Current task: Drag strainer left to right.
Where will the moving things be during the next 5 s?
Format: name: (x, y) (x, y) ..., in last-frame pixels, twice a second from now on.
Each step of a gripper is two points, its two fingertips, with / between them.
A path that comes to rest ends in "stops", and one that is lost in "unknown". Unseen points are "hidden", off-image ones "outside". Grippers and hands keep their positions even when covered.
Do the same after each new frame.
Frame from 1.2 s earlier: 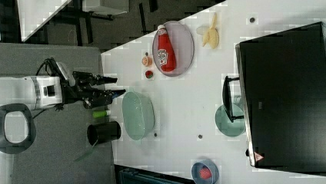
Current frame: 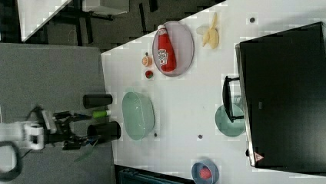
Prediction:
green oval strainer: (138, 115) (138, 115) (138, 115) (139, 115) (140, 115) (141, 114) (143, 113) (150, 111) (158, 109) (166, 107) (175, 108)
robot gripper: (92, 117)/(100, 137) (105, 118)/(111, 137) (121, 115)/(125, 132) (136, 105)/(139, 123) (141, 99)/(144, 118) (144, 101)/(146, 121) (147, 103)/(148, 123) (155, 100)/(156, 121) (164, 97)/(165, 118) (173, 93)/(174, 115) (182, 93)/(184, 116)

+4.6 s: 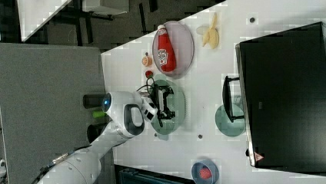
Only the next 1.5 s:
green oval strainer: (167, 107) (176, 108) (184, 109) (192, 110)
robot gripper: (174, 93)/(175, 115) (184, 93)/(185, 116) (194, 93)/(195, 117) (202, 93)/(203, 117)

